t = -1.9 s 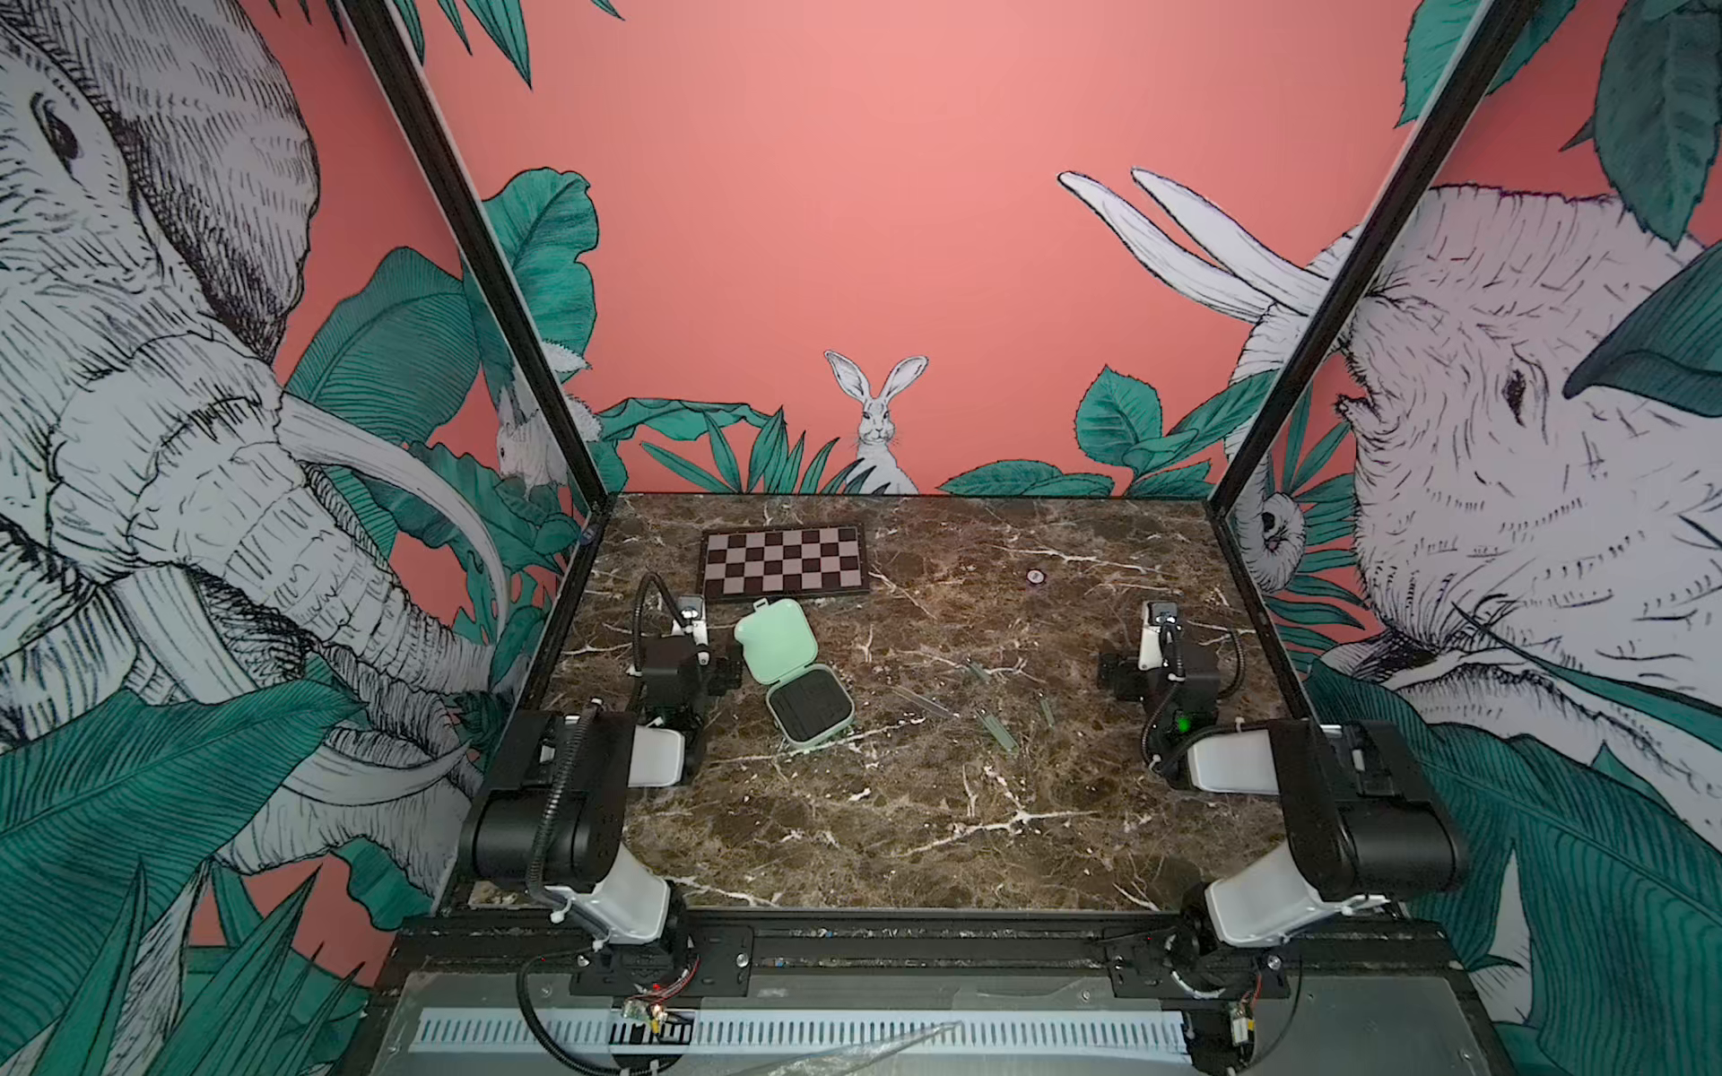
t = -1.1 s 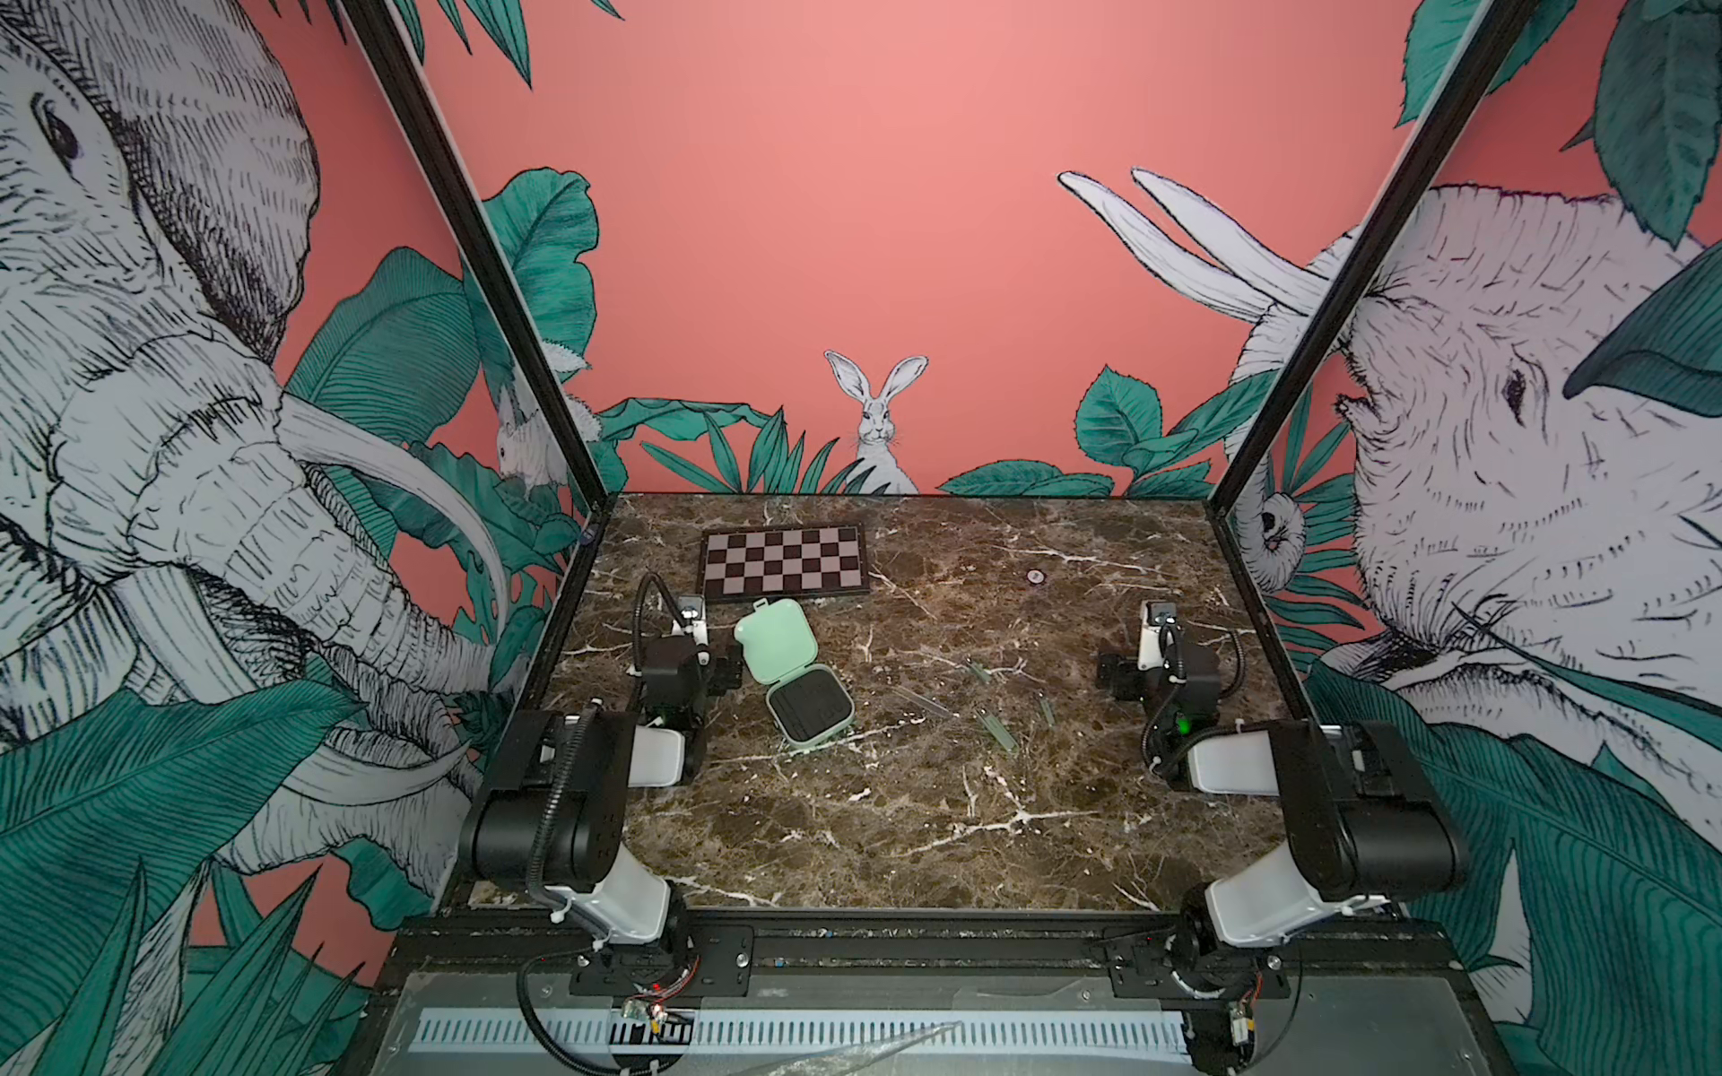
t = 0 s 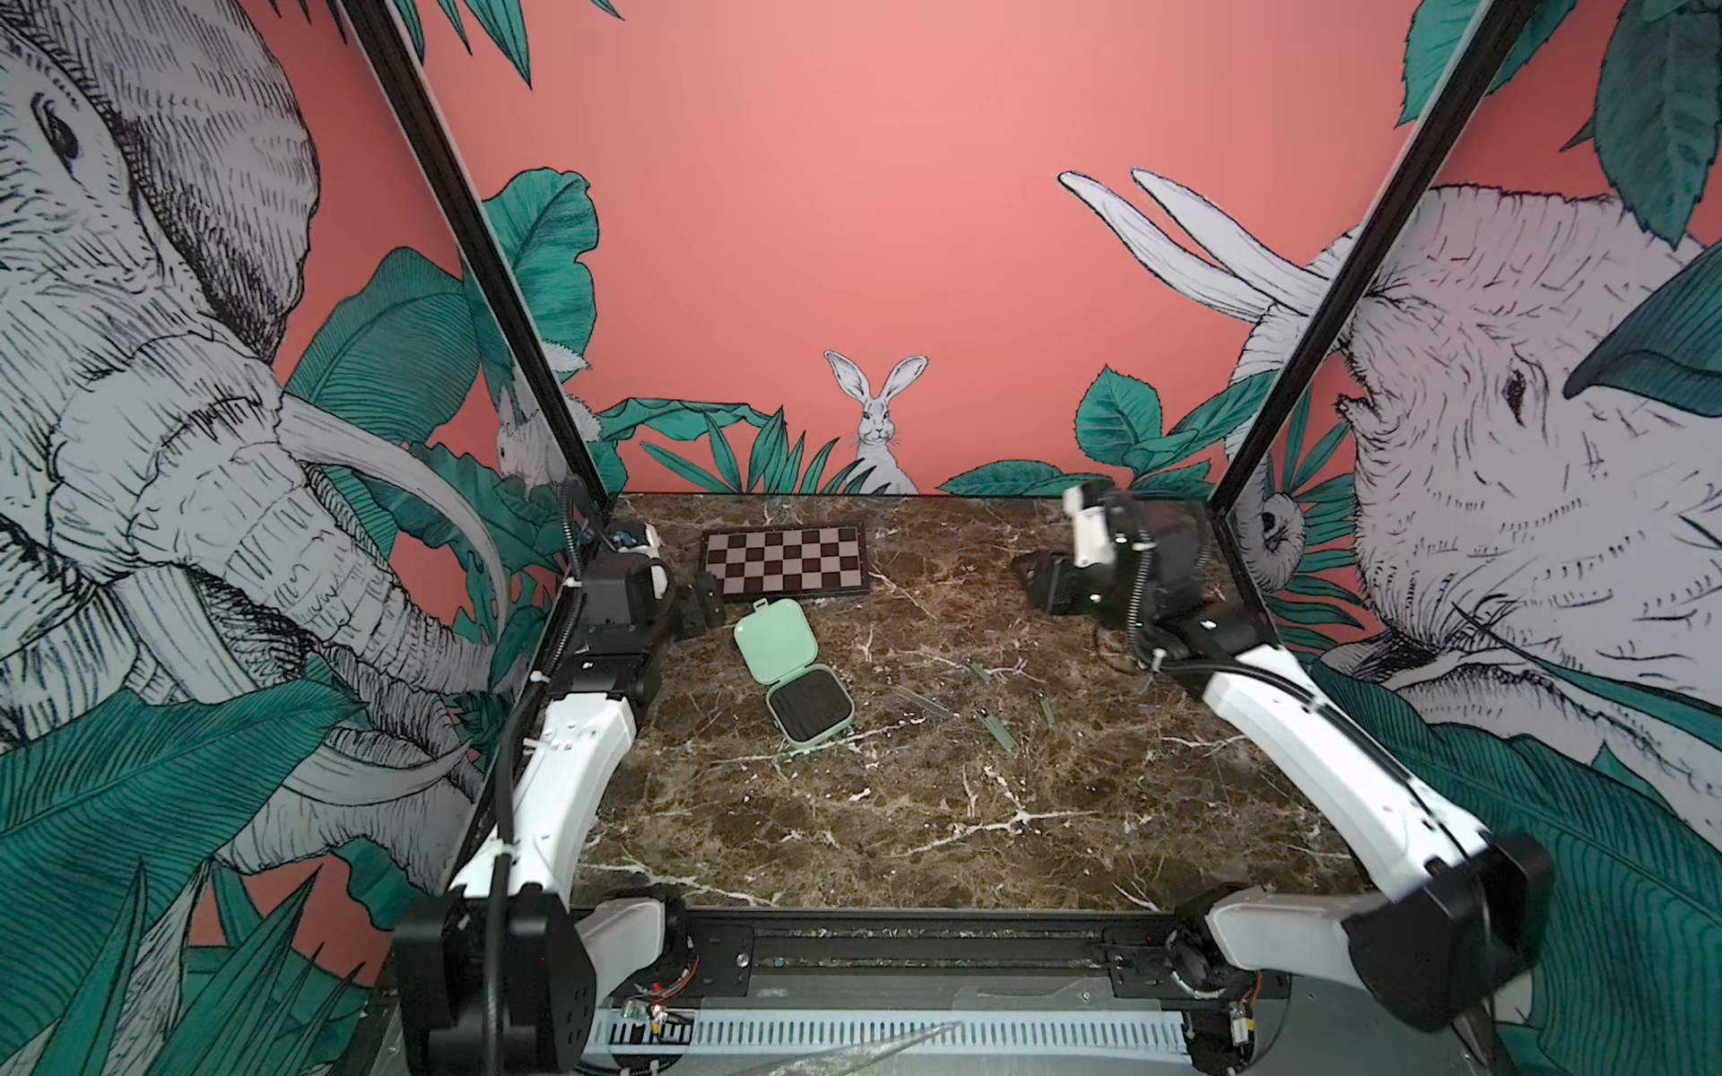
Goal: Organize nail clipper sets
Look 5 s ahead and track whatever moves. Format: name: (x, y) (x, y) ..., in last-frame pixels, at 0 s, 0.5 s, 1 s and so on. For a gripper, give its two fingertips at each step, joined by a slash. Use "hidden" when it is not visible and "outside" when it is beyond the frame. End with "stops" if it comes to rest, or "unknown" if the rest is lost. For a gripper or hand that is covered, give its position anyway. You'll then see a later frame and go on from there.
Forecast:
thin metal nail file: (931, 705) (931, 705) (931, 705) (931, 705) (931, 705) (931, 706) (931, 691) (916, 676) (906, 668) (904, 667) (899, 650)
robot's left gripper: (650, 595)/(711, 580) (695, 654)/(739, 634) (720, 652)/(757, 633) (748, 641)/(771, 630) (756, 659)/(782, 649) (721, 667)/(759, 649) (802, 667)/(827, 652) (867, 650)/(881, 639) (885, 641)/(894, 633) (889, 640)/(894, 636) (899, 621)/(899, 621)
robot's right gripper: (1013, 561)/(1044, 562) (954, 708)/(985, 700) (912, 706)/(943, 691) (903, 705)/(930, 690) (915, 708)/(932, 699) (928, 713)/(934, 710) (931, 691)/(937, 688) (910, 677)/(917, 675) (899, 674)/(905, 673) (896, 675)/(902, 673) (889, 658)/(917, 652)

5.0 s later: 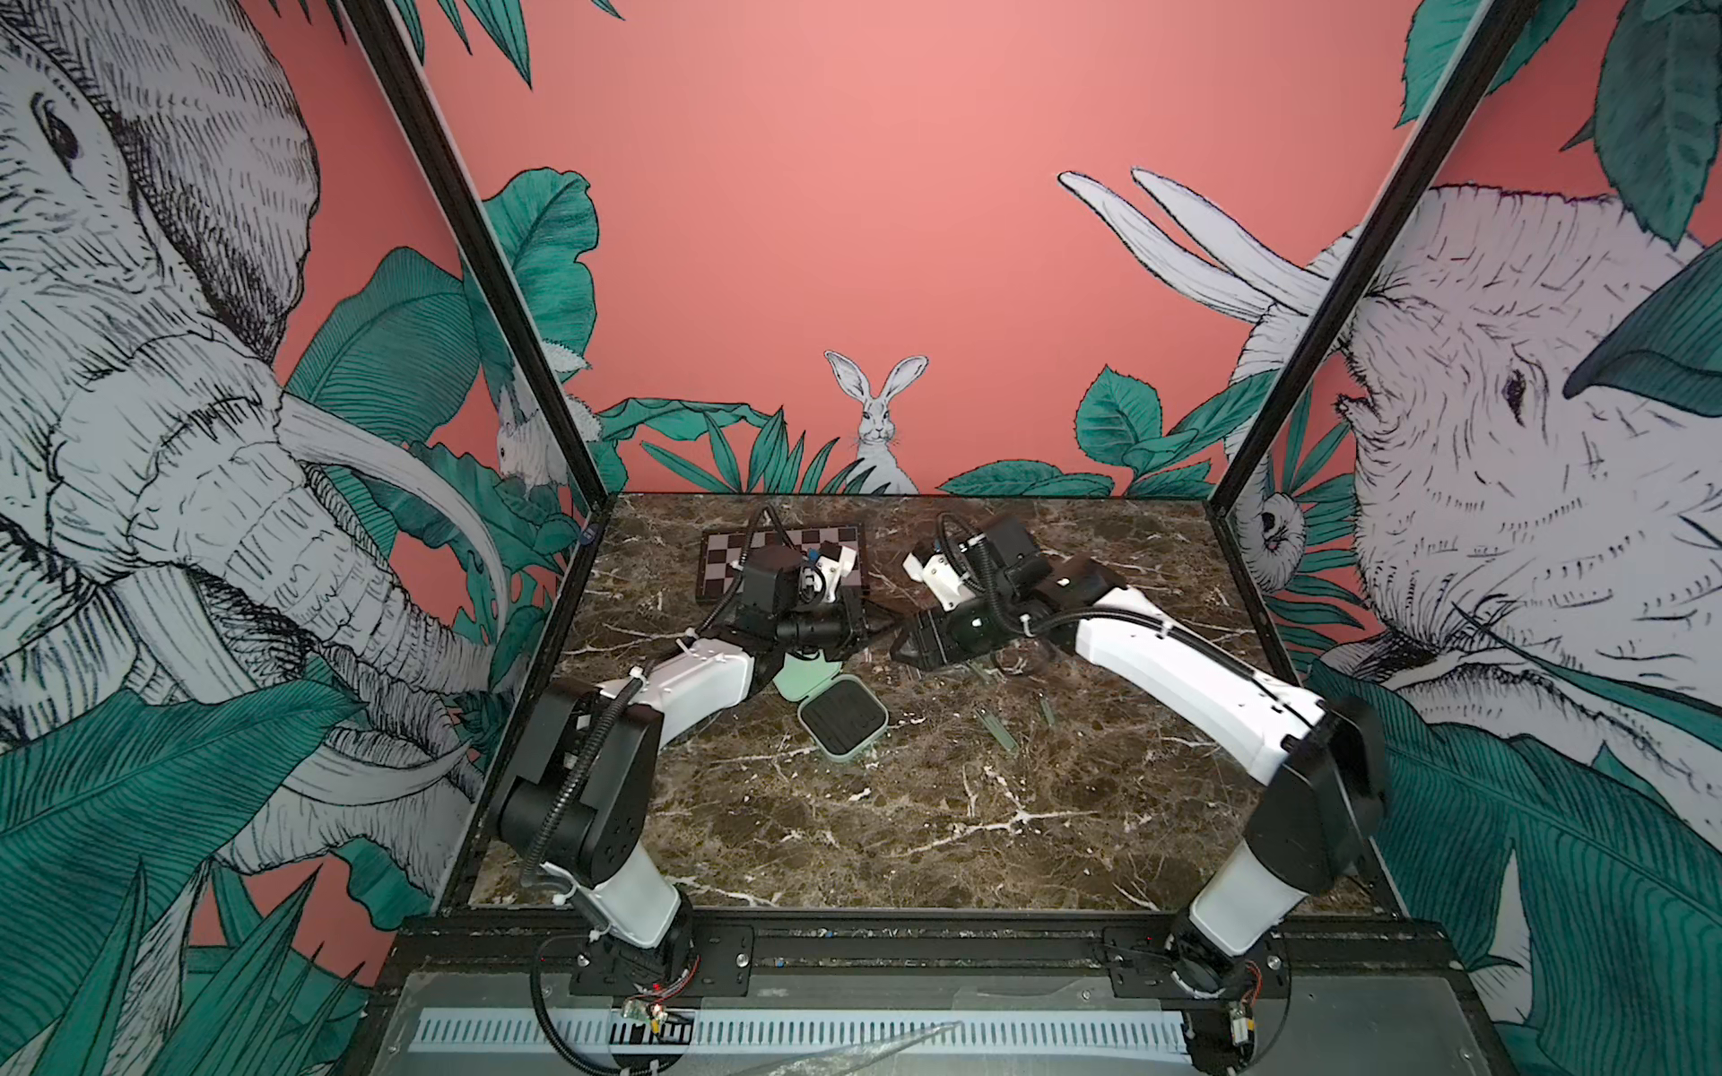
thin metal nail file: (899, 648) (897, 599) (896, 586) (896, 586) (885, 633) (824, 729) stops
robot's left gripper: (898, 618)/(899, 618) (887, 550)/(887, 550) (891, 548)/(891, 548) (893, 548)/(893, 548) (839, 558)/(857, 534) (734, 678)/(769, 659) stops
robot's right gripper: (891, 653)/(919, 647) (923, 587)/(933, 590) (898, 590)/(903, 592) (897, 587)/(898, 587) (893, 605)/(893, 605) (861, 717)/(861, 717) (836, 705)/(836, 705) (829, 714)/(829, 714) stops

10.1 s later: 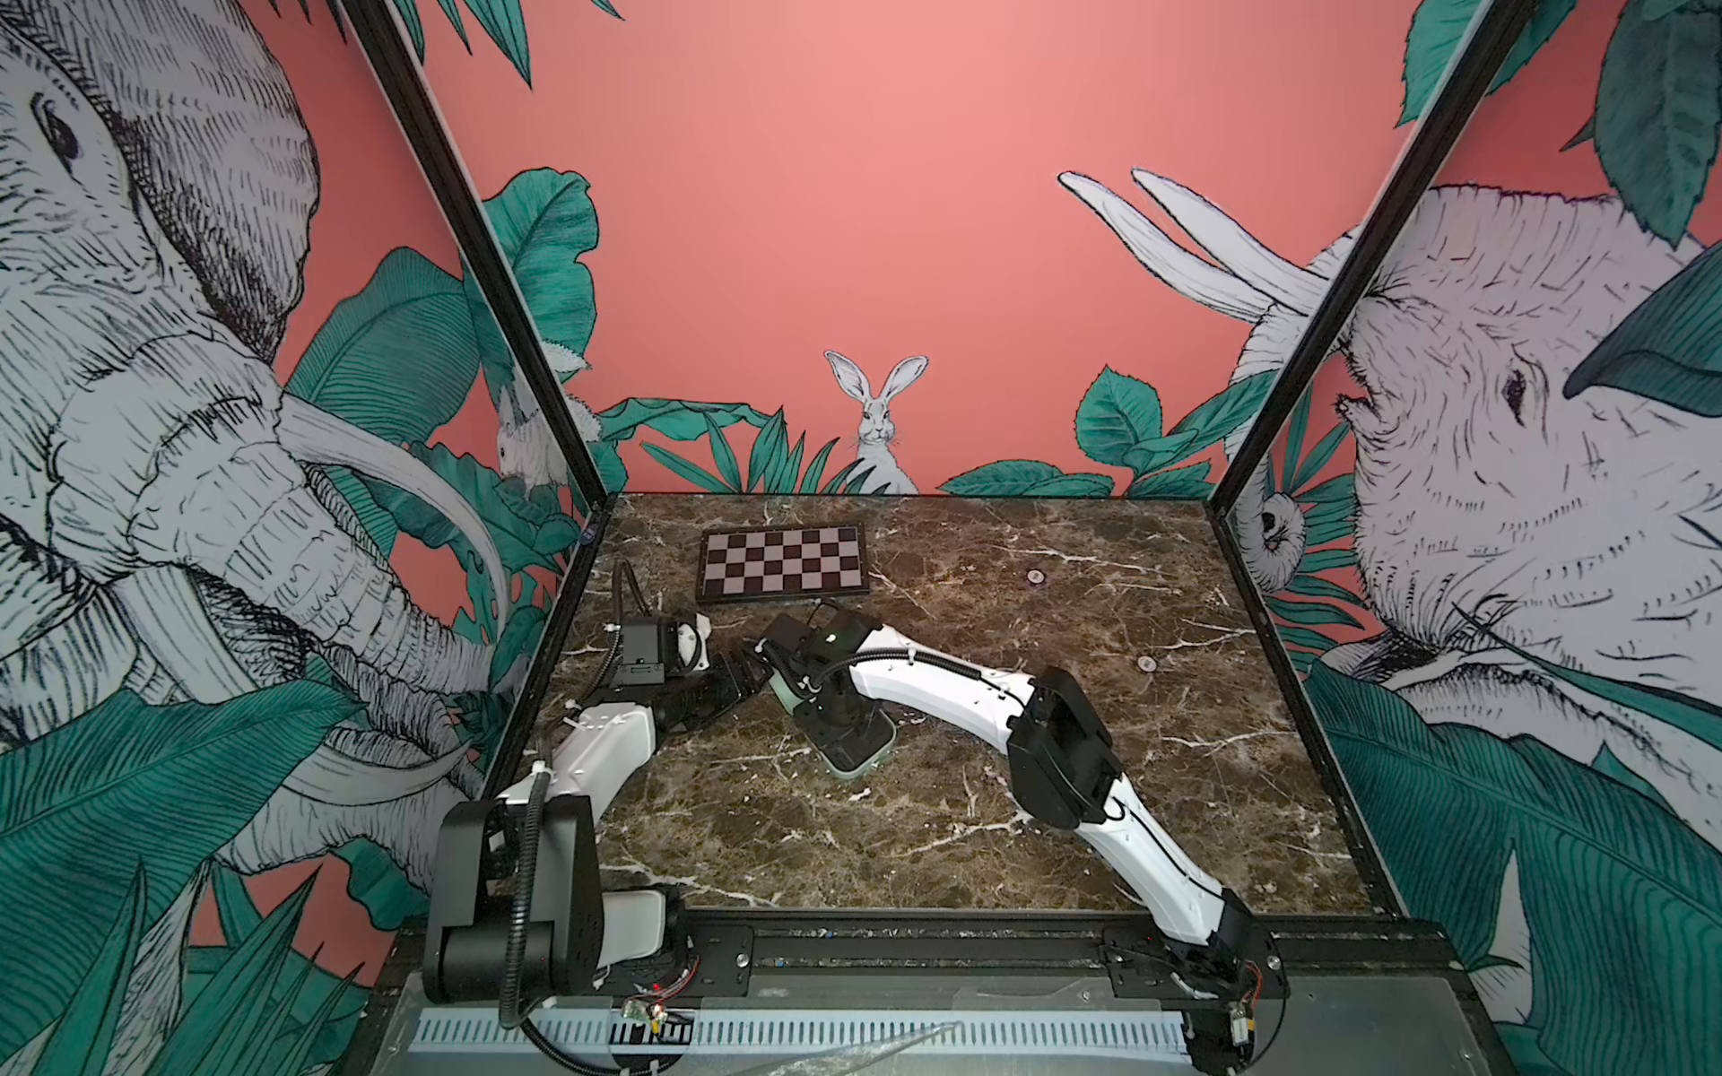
large green nail clipper: hidden (998, 732) (998, 732) (1004, 729) (1006, 729) (1001, 731) (960, 717) (878, 731) (857, 734) stops
robot's right gripper: (827, 740)/(844, 730) (909, 701)/(943, 686) (955, 731)/(988, 715) (970, 726)/(995, 717) (975, 719)/(1002, 710) (983, 724)/(994, 720) (935, 703)/(943, 699) (840, 725)/(848, 720) stops

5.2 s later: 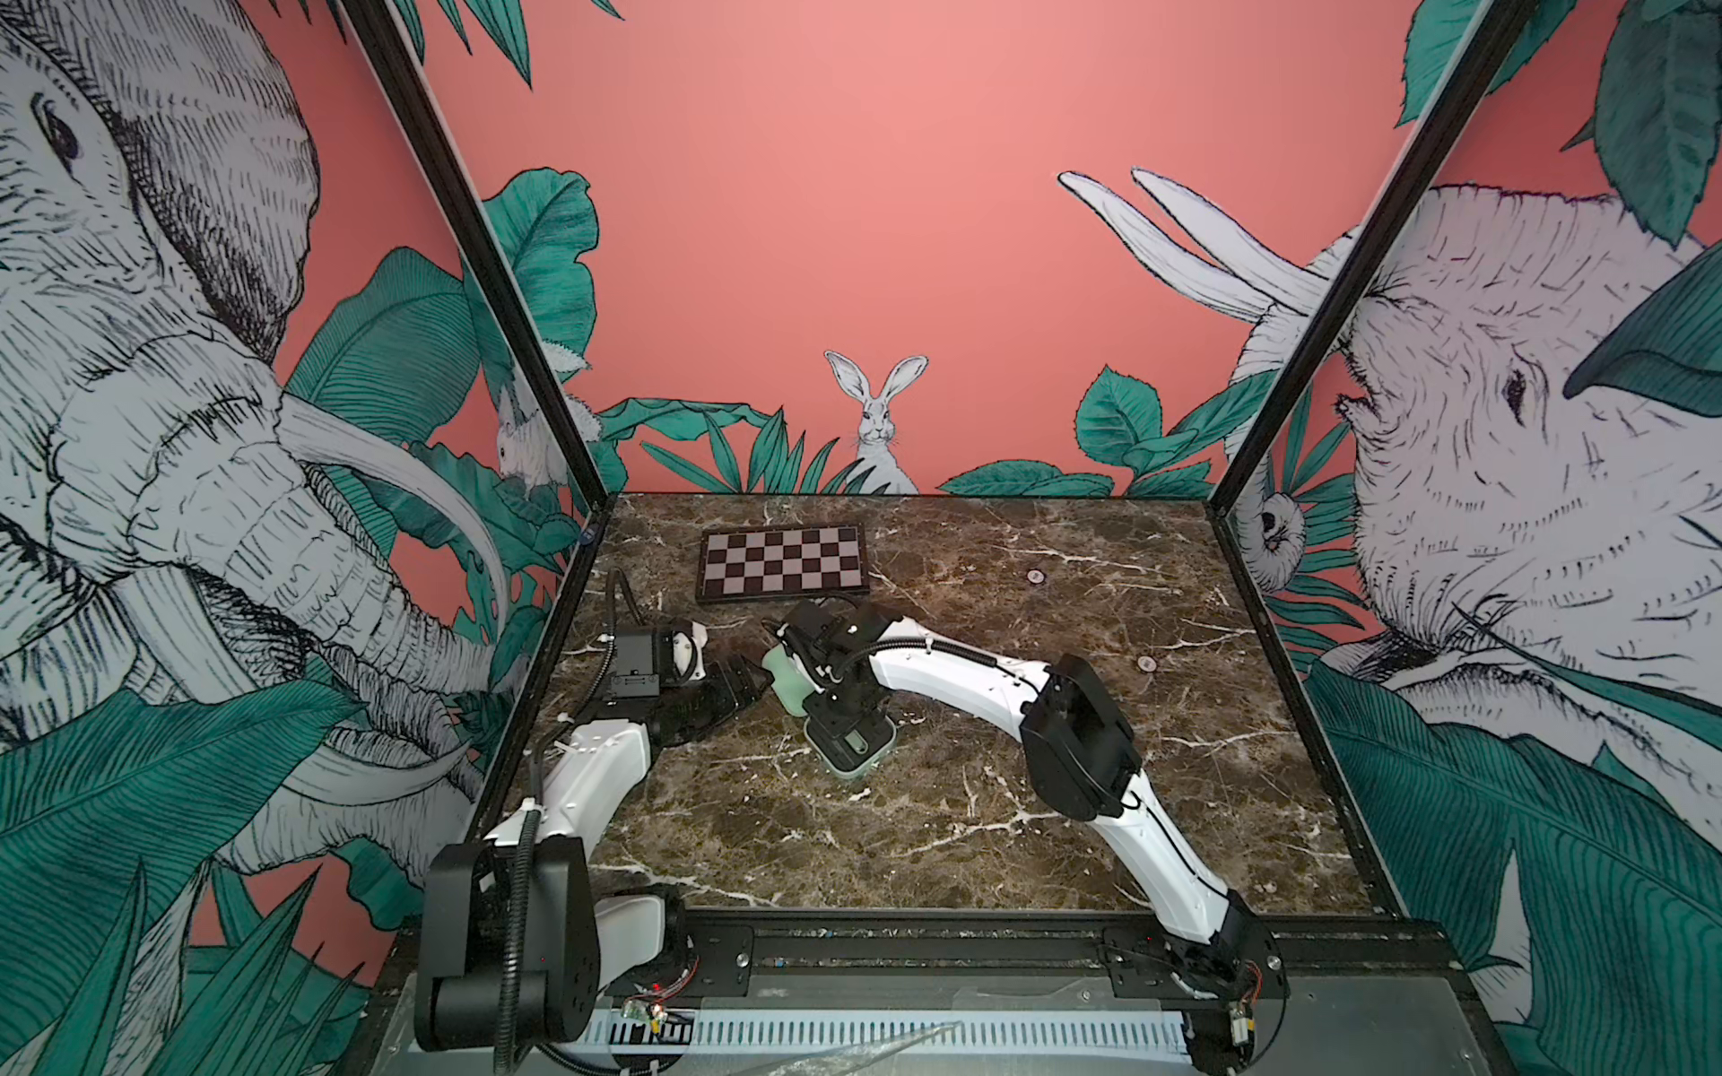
robot's right gripper: (830, 729)/(838, 724) (832, 735)/(839, 730) (834, 734)/(844, 727) (831, 721)/(846, 711) (831, 708)/(835, 706) (830, 722)/(833, 719) (828, 715)/(839, 708) (951, 651)/(979, 644) (1003, 680)/(1036, 675) (963, 665)/(988, 660) (958, 661)/(971, 658)

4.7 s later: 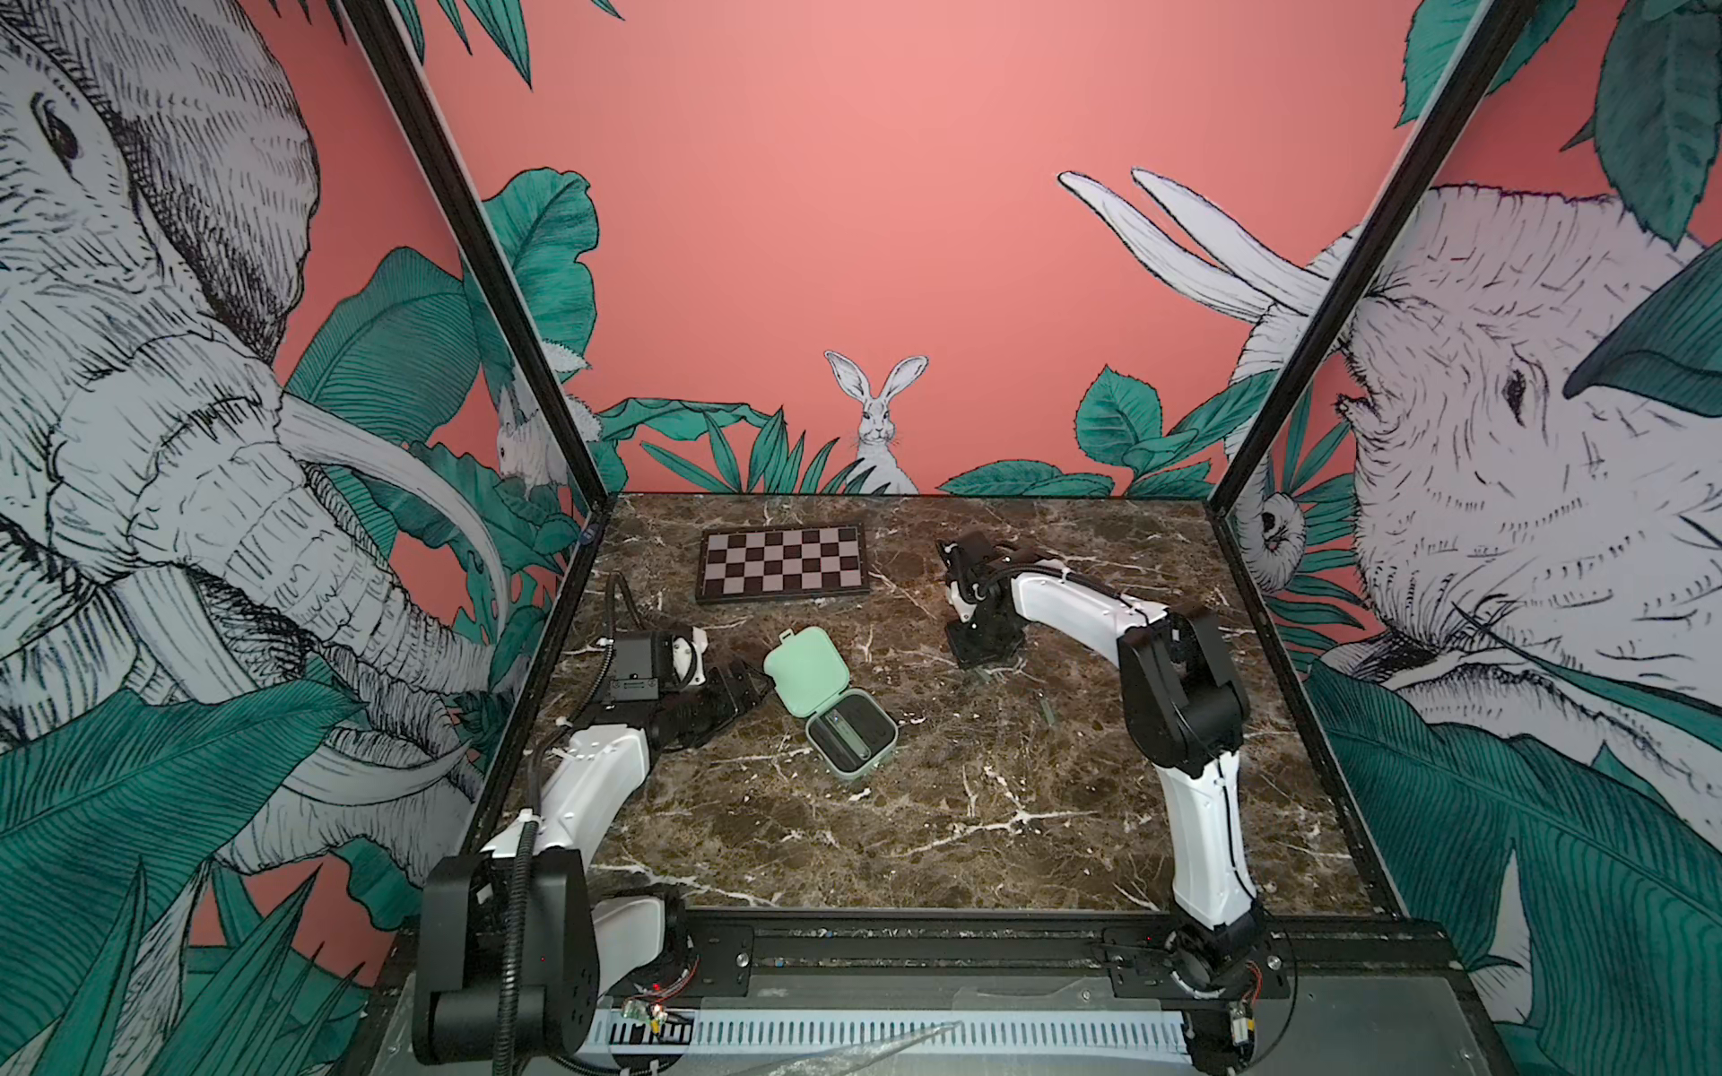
small green nail clipper: (977, 672) (977, 672) (921, 683) (879, 707) (867, 721) stops
robot's left gripper: (735, 707)/(771, 682) (735, 707)/(772, 682) (730, 709)/(775, 681) (749, 736)/(801, 725) (744, 777)/(796, 757) stops
robot's right gripper: (959, 664)/(978, 659) (959, 663)/(968, 661) (916, 672)/(920, 670) (851, 691)/(855, 688) (845, 717)/(848, 714) (844, 713)/(848, 711) (846, 716)/(850, 714) (847, 715)/(852, 712) (843, 715)/(862, 703) (844, 710)/(862, 699) (849, 700)/(852, 699)

